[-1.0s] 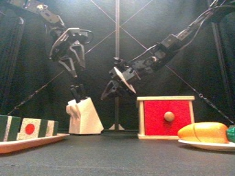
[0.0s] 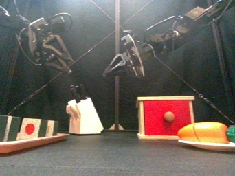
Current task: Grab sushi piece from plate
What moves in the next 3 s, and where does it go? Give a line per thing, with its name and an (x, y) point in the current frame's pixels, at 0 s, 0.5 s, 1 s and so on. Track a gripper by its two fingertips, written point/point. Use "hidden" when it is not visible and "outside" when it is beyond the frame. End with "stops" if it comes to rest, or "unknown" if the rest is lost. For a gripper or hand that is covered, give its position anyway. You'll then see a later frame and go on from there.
robot's left gripper: (73, 68)/(74, 56) (59, 72)/(52, 63) (55, 73)/(45, 64) (53, 76)/(43, 67) (53, 77)/(42, 68) stops
robot's right gripper: (106, 70)/(107, 71) (92, 72)/(92, 73) (67, 90)/(76, 100) (51, 104)/(63, 111) (47, 117)/(60, 121) (49, 119)/(58, 121) (54, 108)/(62, 112)

